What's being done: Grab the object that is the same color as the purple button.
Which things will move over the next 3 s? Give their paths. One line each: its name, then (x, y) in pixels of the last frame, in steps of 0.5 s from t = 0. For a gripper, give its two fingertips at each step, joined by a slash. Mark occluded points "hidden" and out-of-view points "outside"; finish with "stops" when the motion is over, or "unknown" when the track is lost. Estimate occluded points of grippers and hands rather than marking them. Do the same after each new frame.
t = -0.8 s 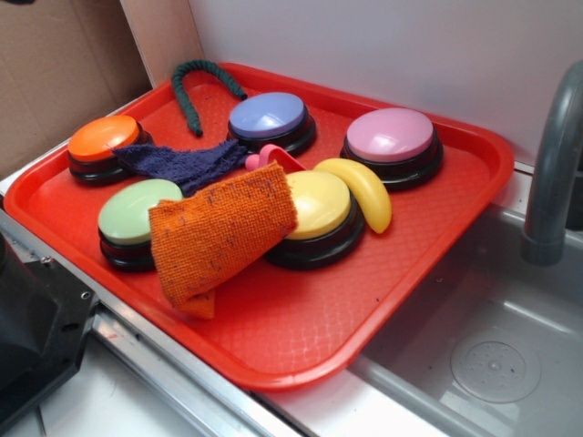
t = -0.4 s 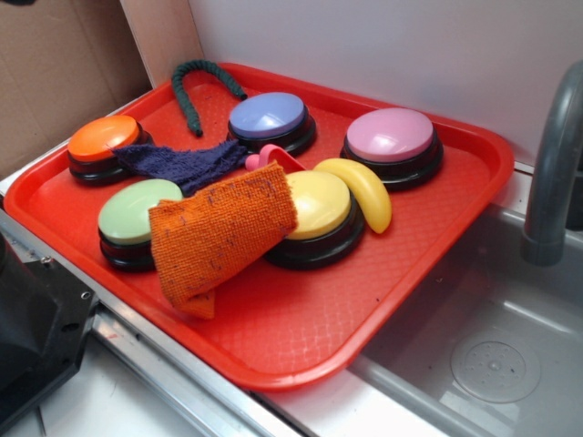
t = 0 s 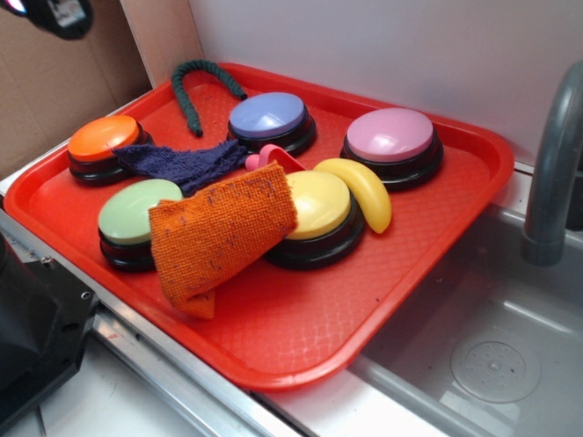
dark purple cloth: (182, 165) (182, 165) (182, 165) (182, 165) (182, 165) (179, 164) (146, 152)
robot's right gripper: (39, 18)/(80, 34) (119, 70)/(153, 91) (169, 109)/(197, 136) (192, 144)/(214, 173) (200, 164)/(223, 192) (202, 169)/(221, 187) (173, 151)/(191, 165)

